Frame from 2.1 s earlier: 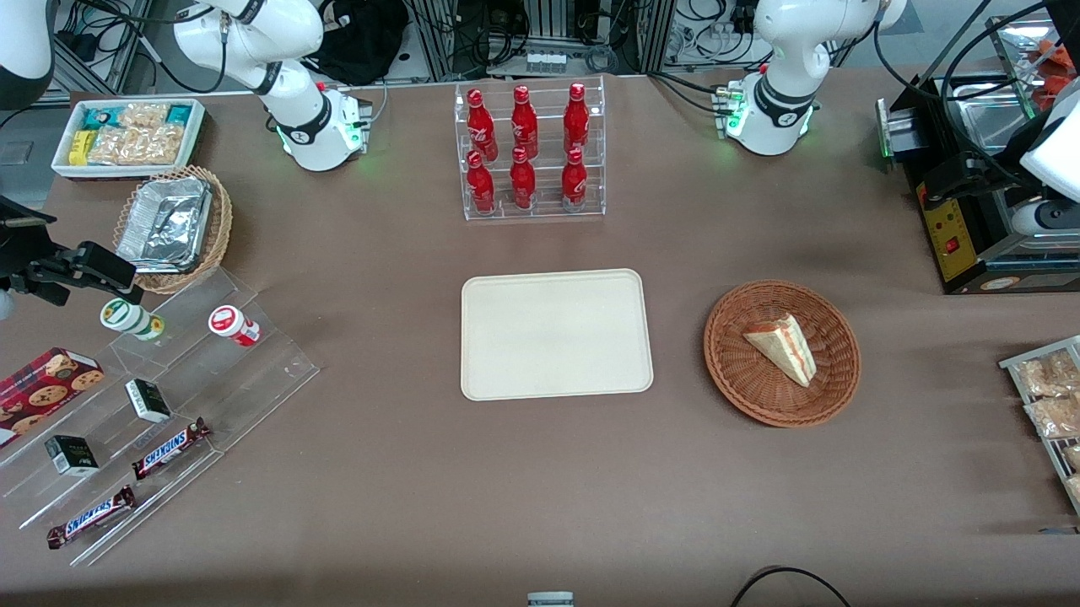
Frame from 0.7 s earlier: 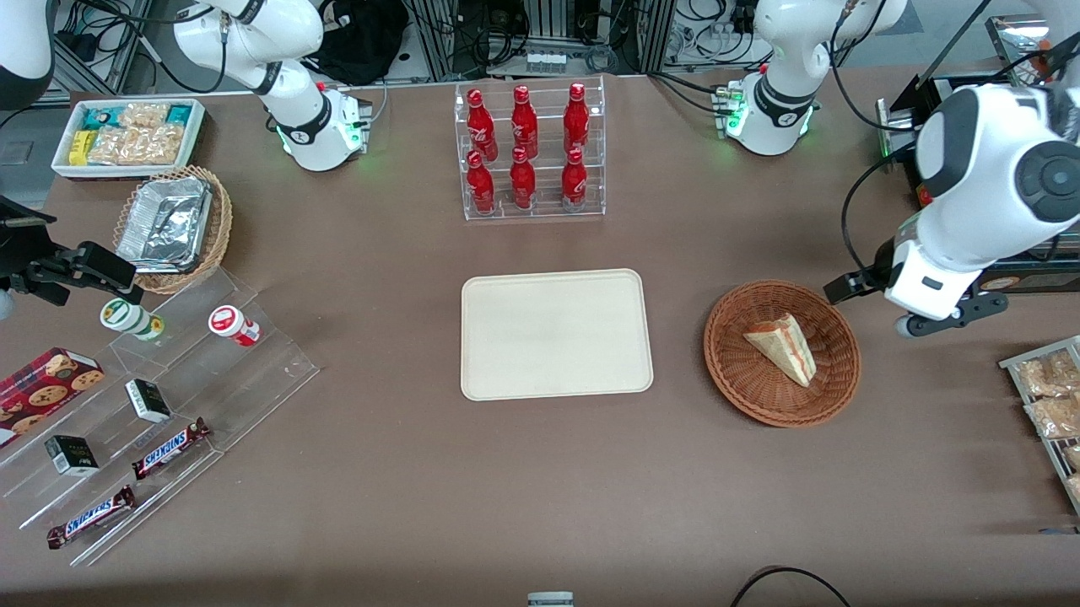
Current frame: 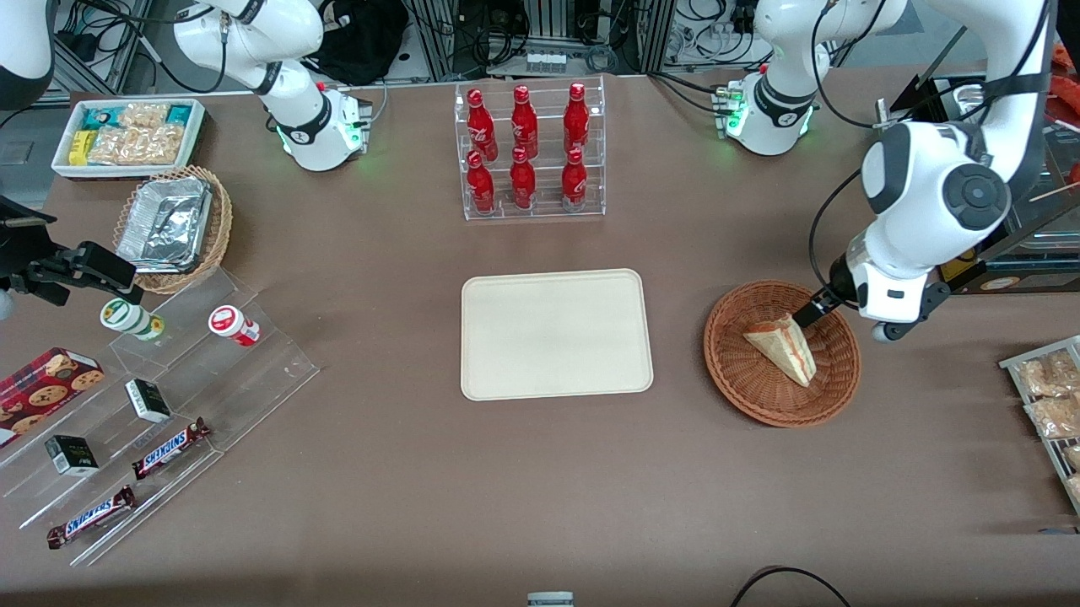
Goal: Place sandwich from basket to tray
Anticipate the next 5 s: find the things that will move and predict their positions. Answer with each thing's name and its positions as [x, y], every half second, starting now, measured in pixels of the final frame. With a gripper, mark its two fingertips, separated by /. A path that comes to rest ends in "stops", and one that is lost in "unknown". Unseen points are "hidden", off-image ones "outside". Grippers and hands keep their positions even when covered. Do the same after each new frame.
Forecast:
triangular sandwich: [783, 347] [783, 347] [783, 347] [783, 347] [783, 347] [783, 347] [787, 346] [795, 343] [772, 337] [688, 334] [614, 331]
gripper: [798, 321]/[833, 291] [786, 327]/[818, 297] [776, 334]/[807, 304] [771, 339]/[801, 310] [767, 343]/[796, 314] [766, 345]/[792, 319] [773, 337]/[780, 331] [786, 334]/[791, 330] [769, 319]/[776, 314] [677, 301]/[685, 299] [594, 301]/[601, 301]

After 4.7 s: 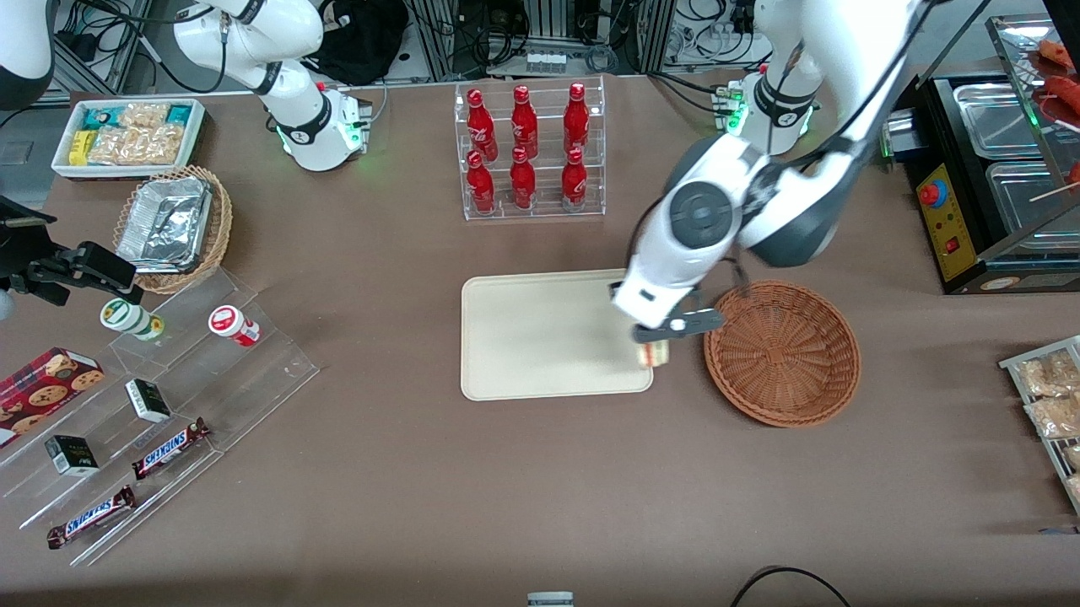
triangular sandwich: [650, 332] [588, 331] [564, 336] [556, 337] stops
gripper: [639, 301]/[647, 300] [572, 301]/[579, 301] [559, 313]/[566, 313] [551, 314]/[559, 314] [537, 319]/[577, 319] [580, 316]/[632, 303] [648, 302]/[702, 280] [746, 277]/[807, 257] [830, 258]/[896, 242] [880, 241]/[948, 230] [897, 226]/[967, 222]

